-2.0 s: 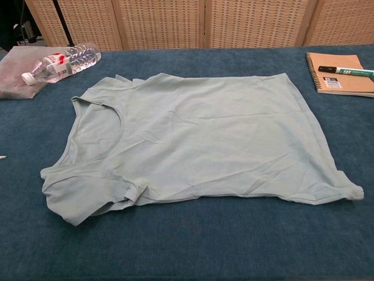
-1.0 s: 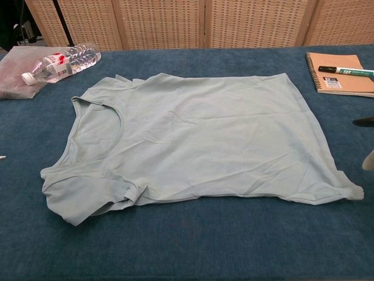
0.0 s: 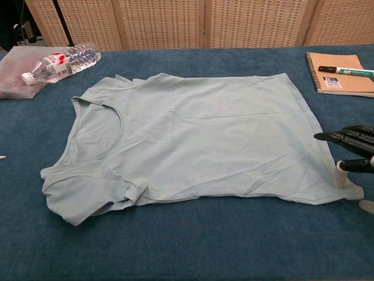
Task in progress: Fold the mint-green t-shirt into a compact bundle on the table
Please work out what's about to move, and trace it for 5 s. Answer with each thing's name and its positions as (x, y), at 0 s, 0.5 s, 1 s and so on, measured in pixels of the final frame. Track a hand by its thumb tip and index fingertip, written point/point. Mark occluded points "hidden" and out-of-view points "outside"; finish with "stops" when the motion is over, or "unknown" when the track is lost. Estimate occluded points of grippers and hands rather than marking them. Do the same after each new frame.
mint-green t-shirt: (193, 142) (193, 142) (193, 142) (193, 142) (193, 142) (194, 142) (194, 142) (191, 148) (182, 169) (176, 191) (178, 184)
left robot hand: outside outside outside (28, 218)/(49, 177) (62, 212)/(74, 188) (68, 205)/(70, 200) (67, 205)/(68, 201) (45, 216)/(45, 211) (14, 246)/(15, 241) (0, 272)/(0, 268) (1, 214)/(1, 205)
right robot hand: (361, 204)/(340, 186) (349, 197)/(348, 192) (347, 196)/(346, 191) (348, 192)/(346, 187) (348, 190)/(346, 185) (348, 186)/(347, 181) (346, 188)/(345, 182) (346, 209)/(344, 203) (354, 251)/(351, 247) (367, 278)/(364, 277) (370, 241)/(366, 235)

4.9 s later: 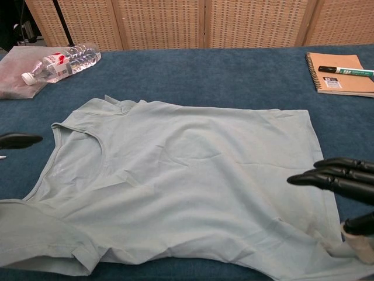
mint-green t-shirt: (178, 191) (179, 156) (175, 150) (172, 143) (171, 138) (173, 137) (173, 134) (172, 131) (176, 133) (180, 136) (182, 138)
left robot hand: (0, 234)/(0, 225) (3, 132)/(6, 124) (34, 100)/(37, 94) (50, 86)/(52, 80) (56, 81)/(57, 75) (64, 81)/(65, 74) (69, 78)/(69, 71) (73, 76)/(72, 69) (80, 85)/(79, 77) (84, 92)/(84, 61) (71, 97)/(85, 44)
right robot hand: (373, 266)/(369, 261) (353, 139)/(351, 131) (328, 121)/(327, 115) (310, 111)/(310, 106) (300, 109)/(300, 104) (320, 107)/(305, 71) (352, 96)/(333, 35) outside outside outside outside

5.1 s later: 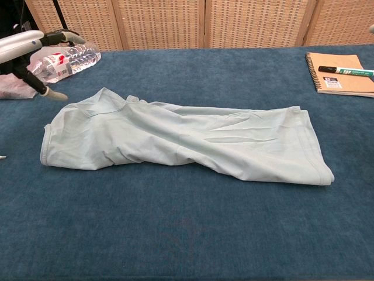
mint-green t-shirt: (182, 138) (182, 138) (182, 138) (182, 138) (183, 138) (182, 138) (177, 137) (143, 135) (87, 130) (48, 127) (37, 125)
left robot hand: (67, 98)/(84, 42) (35, 119)/(56, 94) (41, 129)/(63, 106) (53, 129)/(73, 109) (62, 126)/(77, 112) (65, 122)/(74, 114) (57, 117)/(64, 111) (47, 113)/(53, 107) outside outside outside

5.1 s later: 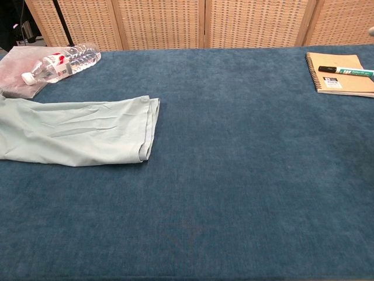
mint-green t-shirt: (38, 125) (60, 119) (81, 127) (81, 131) (83, 131) stops
left robot hand: outside (25, 52)/(32, 46) (95, 88)/(101, 82) (114, 108)/(119, 103) (128, 114)/(133, 109) (133, 119)/(154, 88) (118, 121)/(154, 71) (105, 122)/(142, 72) (103, 125)/(137, 78) (117, 140)/(158, 95) (122, 143)/(164, 100)

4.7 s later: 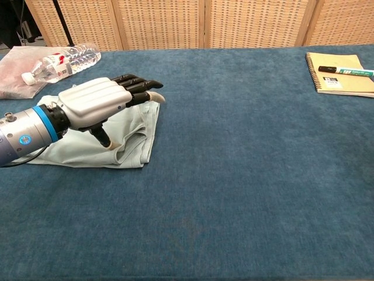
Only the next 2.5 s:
left robot hand: (121, 145)/(164, 102) (123, 142)/(164, 99) (118, 138)/(157, 89) (110, 133)/(148, 81) (70, 113)/(101, 49) (23, 88)/(42, 8)

